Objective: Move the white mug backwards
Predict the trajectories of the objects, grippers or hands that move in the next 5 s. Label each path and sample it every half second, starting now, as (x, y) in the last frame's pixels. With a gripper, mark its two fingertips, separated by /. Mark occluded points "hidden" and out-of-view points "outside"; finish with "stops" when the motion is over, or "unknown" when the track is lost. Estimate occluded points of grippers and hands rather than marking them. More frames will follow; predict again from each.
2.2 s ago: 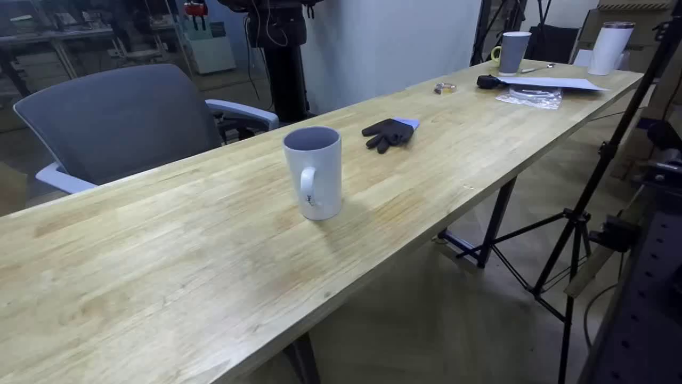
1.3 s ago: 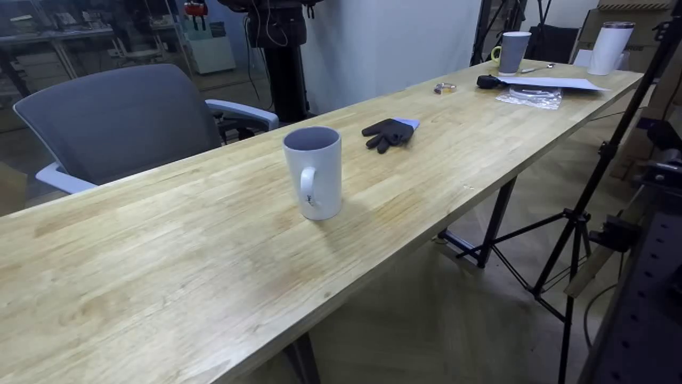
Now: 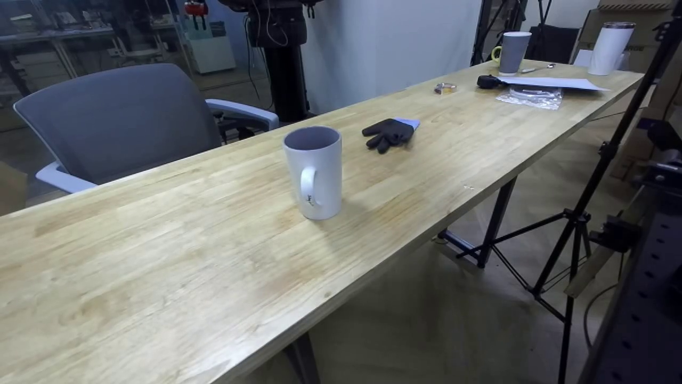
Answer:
gripper: outside outside (397, 21)/(346, 26) (377, 45)/(331, 54) (370, 49)/(327, 57) (367, 46)/(329, 56) (366, 46)/(329, 56) (363, 58)/(325, 68) (365, 70)/(331, 83) (367, 82)/(336, 96) (352, 92)/(321, 108)

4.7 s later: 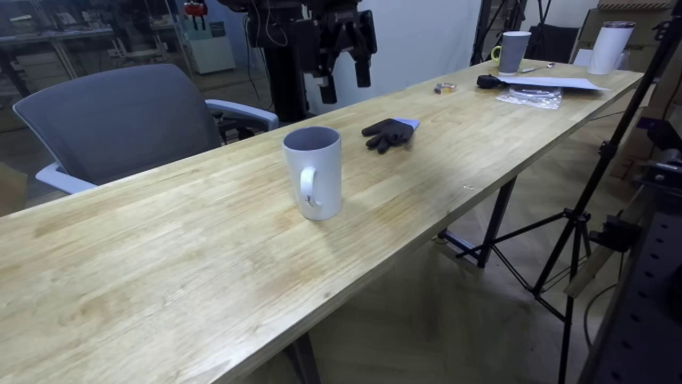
white mug: (314, 174) (314, 174) (314, 174) (314, 174) (314, 174) (314, 174) (315, 169) (321, 161) (324, 155) (320, 147) (316, 131)
gripper: (363, 87)/(332, 102) (345, 95)/(314, 113) (344, 110)/(315, 130) (351, 122)/(323, 143) (356, 125)/(329, 146) (346, 129)/(320, 149) (340, 137)/(327, 145) (338, 130)/(334, 132) (341, 128)/(338, 130) (333, 118)/(330, 119) (319, 98)/(316, 100)

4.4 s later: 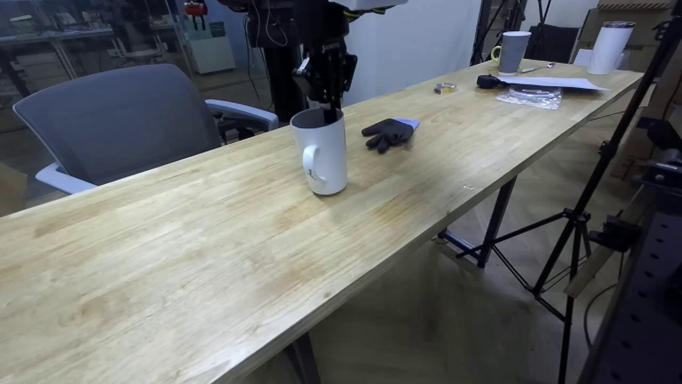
white mug: (321, 150) (317, 134) (313, 118) (310, 103) (312, 102) (314, 102) (308, 102) stops
gripper: (336, 121)/(333, 122) (322, 103)/(319, 105) (318, 85)/(315, 87) (322, 72)/(320, 74) (320, 75)/(317, 76) (328, 79)/(325, 80) (319, 80)/(317, 81) stops

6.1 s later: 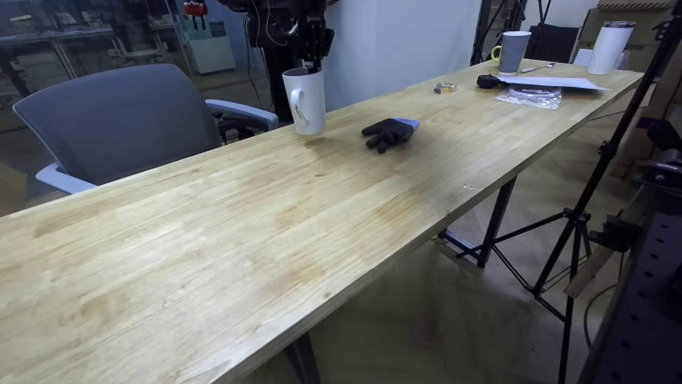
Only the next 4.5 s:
white mug: (306, 101) (308, 101) (310, 106) (310, 107) (310, 108) (309, 113) stops
gripper: (317, 79)/(314, 80) (319, 80)/(316, 81) (320, 85)/(318, 86) (321, 85)/(318, 86) (321, 85)/(318, 86) (321, 93)/(319, 94) (317, 94)/(315, 95) (321, 92)/(306, 97) (344, 57)/(322, 64) (360, 1)/(339, 5)

